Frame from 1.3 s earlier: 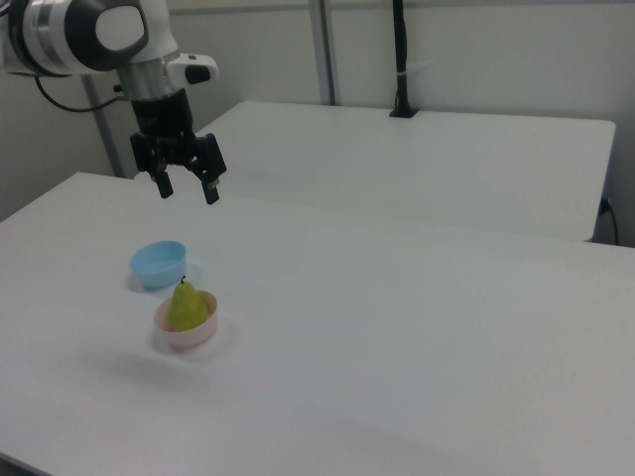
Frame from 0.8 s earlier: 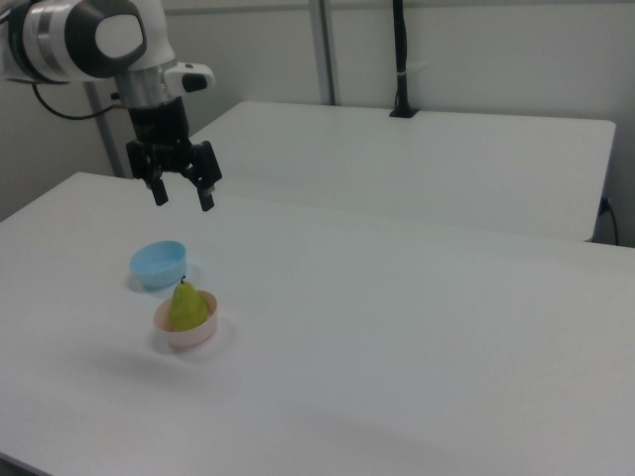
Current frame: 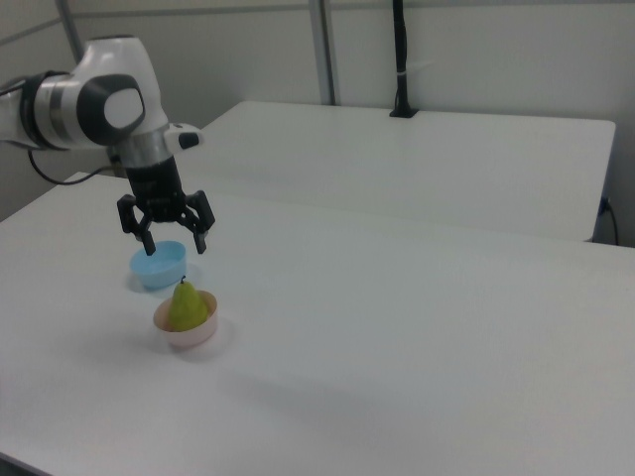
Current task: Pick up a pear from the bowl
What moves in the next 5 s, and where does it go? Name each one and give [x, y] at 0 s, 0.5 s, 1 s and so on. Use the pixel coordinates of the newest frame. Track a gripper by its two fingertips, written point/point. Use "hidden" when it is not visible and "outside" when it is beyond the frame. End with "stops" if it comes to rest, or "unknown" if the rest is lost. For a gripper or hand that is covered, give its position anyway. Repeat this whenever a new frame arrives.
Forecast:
green pear: [187, 308] [187, 308] [186, 308] [185, 306] [184, 292] [189, 263] [250, 294] [293, 319] [299, 333] [305, 347] [310, 356]
gripper: [201, 251]/[155, 253] [201, 283]/[157, 286] [202, 298]/[162, 301] [198, 310]/[170, 312] [195, 295]/[167, 297] [203, 262]/[174, 263] [273, 286]/[244, 283] [318, 335]/[290, 330] [333, 344]/[291, 336] [292, 267]/[249, 262] [225, 212]/[185, 208]

